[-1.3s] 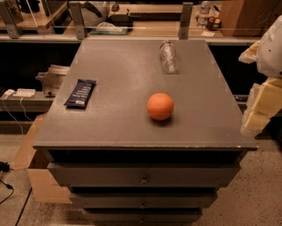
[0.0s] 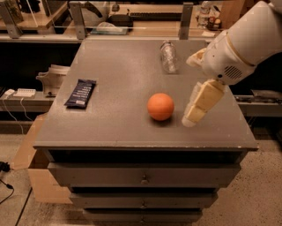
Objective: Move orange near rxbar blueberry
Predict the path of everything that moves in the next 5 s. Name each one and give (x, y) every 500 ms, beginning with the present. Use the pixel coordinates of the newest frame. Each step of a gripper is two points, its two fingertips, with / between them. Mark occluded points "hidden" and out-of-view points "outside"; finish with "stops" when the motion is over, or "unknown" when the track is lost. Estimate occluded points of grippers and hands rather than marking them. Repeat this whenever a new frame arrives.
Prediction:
orange: (160, 106) (160, 106) (160, 106) (160, 107) (160, 109) (161, 103) (164, 90) (162, 88) (143, 79) (117, 71) (98, 71)
robot gripper with yellow fingers: (187, 123)/(187, 62) (171, 127)/(175, 70) (158, 128)/(166, 76) (155, 124)/(160, 86) (152, 120)/(154, 96) (152, 113)/(155, 89) (156, 100)/(158, 74) (154, 99)/(156, 73) (137, 90)/(136, 65) (114, 82)/(109, 58) (96, 82)/(89, 59)

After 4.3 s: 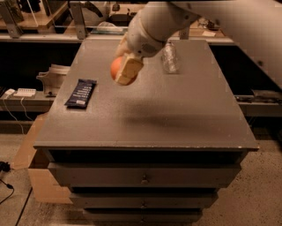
orange: (124, 71) (104, 71) (95, 74) (91, 80) (91, 83) (92, 84) (94, 86) (94, 87) (94, 87) (95, 85) (96, 83)
robot gripper with yellow fingers: (121, 82)/(116, 58) (102, 82)/(96, 59) (93, 85)/(86, 63) (89, 91)/(82, 69) (89, 93)/(82, 72) (90, 95)/(83, 73) (92, 97)/(85, 75) (91, 97)/(85, 76) (92, 98)/(85, 76) (93, 97)/(87, 75) (96, 103)/(88, 65)

